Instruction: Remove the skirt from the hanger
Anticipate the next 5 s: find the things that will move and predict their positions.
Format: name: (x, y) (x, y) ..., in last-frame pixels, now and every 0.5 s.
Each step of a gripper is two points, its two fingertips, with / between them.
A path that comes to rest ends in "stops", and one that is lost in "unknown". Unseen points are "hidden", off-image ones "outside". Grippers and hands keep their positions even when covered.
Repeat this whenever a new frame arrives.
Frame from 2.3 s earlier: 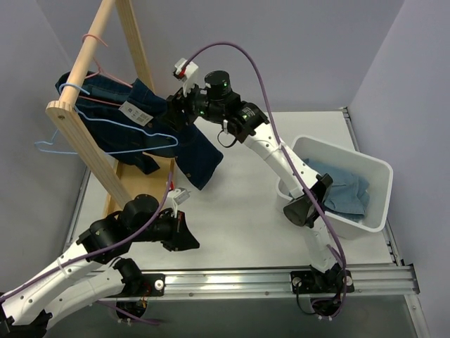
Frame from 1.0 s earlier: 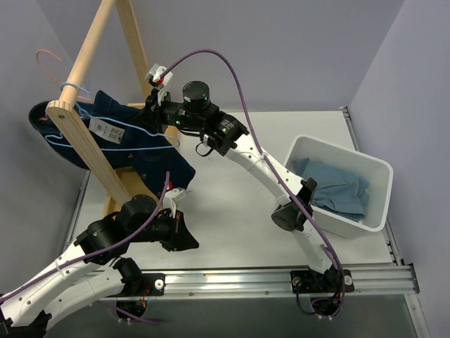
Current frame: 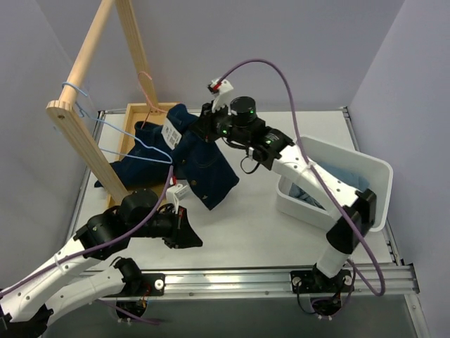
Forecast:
dark denim skirt: (176, 158) (212, 172) (244, 190) (271, 206) (265, 207) (262, 206) (250, 206) (239, 208) stops
pink wire hanger: (163, 118) (196, 124) (228, 144) (255, 161) (248, 164) (244, 162) (231, 166) (219, 172) (216, 174) stops
blue wire hanger: (103, 133) (93, 133) (85, 134) (79, 135) (83, 133) (86, 132) (90, 132) (93, 132) (97, 132) stops
robot's left gripper: (203, 242)/(203, 242) (231, 231)/(231, 231) (240, 182)/(246, 188) (224, 146)/(236, 151) (223, 141)/(238, 146) (233, 140)/(238, 141) (232, 140)/(233, 140) (216, 145)/(218, 146) (217, 148)/(218, 148) stops
robot's right gripper: (190, 126)/(190, 126) (237, 145)/(237, 144) (282, 169)/(282, 168) (292, 183)/(292, 183) (288, 187)/(288, 187) (286, 186)/(286, 185) (279, 183)/(287, 179) (268, 176)/(289, 174) (244, 169)/(257, 168) (235, 175)/(241, 174) (239, 173)/(239, 173)

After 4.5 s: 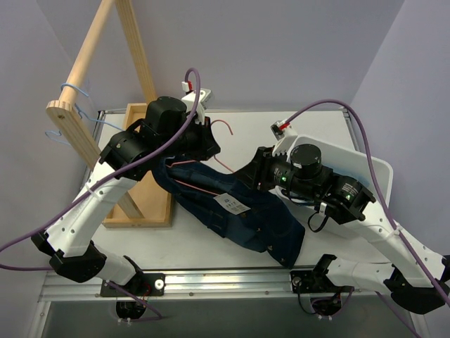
dark denim skirt: (236, 208) (236, 208) (241, 207) (244, 203) (260, 202) (261, 204) (260, 193) (270, 162) (308, 141) (343, 150) (333, 160)
pink wire hanger: (216, 174) (216, 174) (219, 171) (229, 166) (224, 171) (220, 189) (211, 213) (204, 225) (213, 224) (219, 222) (228, 225)
robot's left gripper: (218, 148)/(219, 149) (218, 149)/(219, 149) (217, 145)/(219, 146) (216, 142)/(218, 142) (209, 137)/(210, 137) (213, 151)/(214, 151) (198, 166)/(199, 167) (201, 187)/(202, 187) (208, 191)/(209, 192) (213, 190)/(214, 190) (225, 194)/(226, 194)
robot's right gripper: (236, 175)/(241, 173) (239, 173)/(239, 173) (263, 177)/(263, 177) (303, 193)/(303, 193) (318, 201)/(318, 201) (285, 185)/(285, 185) (272, 149)/(272, 149) (281, 89)/(281, 89) (339, 59)/(339, 59) (410, 43)/(410, 43) (403, 54)/(403, 54)

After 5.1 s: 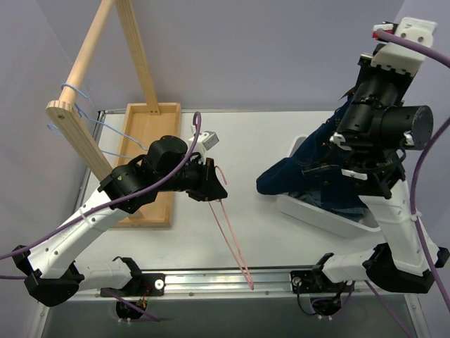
dark denim skirt: (330, 162) (343, 168) (350, 161) (359, 163) (358, 181) (349, 177) (336, 174) (328, 175) stops
pink wire hanger: (229, 225) (229, 229) (229, 233) (228, 235) (222, 240) (219, 243) (221, 244) (222, 244) (223, 240) (230, 230) (239, 205)
robot's left gripper: (226, 194)/(227, 194) (226, 196)/(227, 196) (228, 198)/(229, 199) (225, 200)/(226, 200) (218, 204)/(219, 205) (217, 207)/(218, 208) (217, 208)/(218, 208) (219, 207)/(220, 208) (218, 205)/(219, 205) (224, 198)/(225, 199) (238, 173)/(240, 174)
robot's right gripper: (399, 55)/(399, 55) (437, 67)/(437, 67) outside outside (445, 123)/(445, 123) (410, 88)/(410, 88) (373, 71)/(373, 71) (354, 129)/(354, 129) (327, 182)/(327, 182) (314, 168)/(341, 182) (288, 193)/(303, 194)

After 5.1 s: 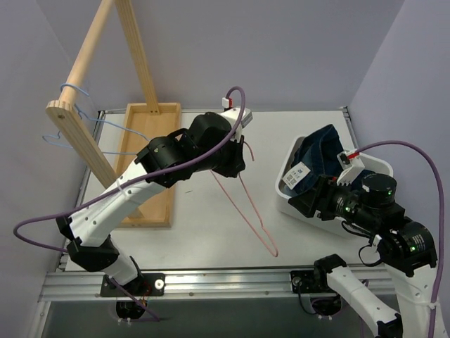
pink wire hanger: (242, 196) (245, 183) (245, 177) (242, 171) (241, 166) (238, 161) (247, 169) (253, 177) (244, 152) (218, 128) (176, 109)
robot's left gripper: (242, 166)/(243, 166) (246, 152)/(247, 152) (246, 147)/(248, 148) (243, 143)/(245, 143) (243, 140)/(244, 140) (241, 138)/(242, 138) (236, 142)/(243, 144) (219, 138)/(245, 146) (230, 190)/(249, 205) (225, 243)/(239, 256) (234, 271)/(247, 285)
robot's right gripper: (290, 199)/(301, 199) (290, 204)/(300, 202) (289, 211)/(299, 208) (285, 208)/(294, 205) (279, 203)/(288, 200) (255, 214)/(258, 212) (267, 204)/(267, 204) (273, 199)/(273, 199) (269, 171)/(269, 171) (238, 139)/(238, 139) (196, 118)/(196, 118)

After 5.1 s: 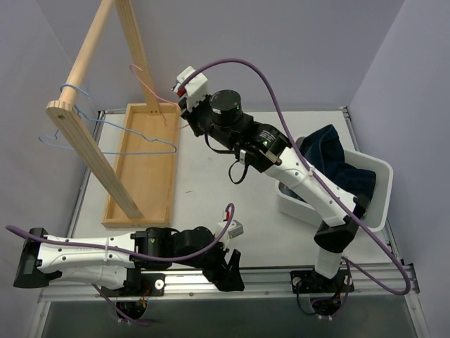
pink wire hanger: (162, 103) (122, 102) (92, 100) (91, 90) (104, 89) (115, 101) (121, 109) (128, 110) (118, 105) (114, 112) (107, 109)
robot's left gripper: (231, 274)/(244, 287) (232, 275)/(244, 289) (235, 276)/(248, 290) (235, 276)/(248, 290) (235, 276)/(248, 290) (235, 277)/(248, 290) (236, 277)/(250, 291) (236, 277)/(250, 291) (233, 285)/(248, 301) (235, 281)/(250, 297) (261, 214)/(276, 228)
robot's right gripper: (182, 110)/(182, 110) (152, 114)/(152, 114) (127, 100)/(127, 100) (134, 100)/(134, 100) (148, 97)/(148, 97) (161, 108)/(161, 108) (166, 129)/(189, 117) (197, 171)/(228, 166) (233, 212)/(261, 217) (231, 225)/(257, 226) (250, 168)/(281, 169)

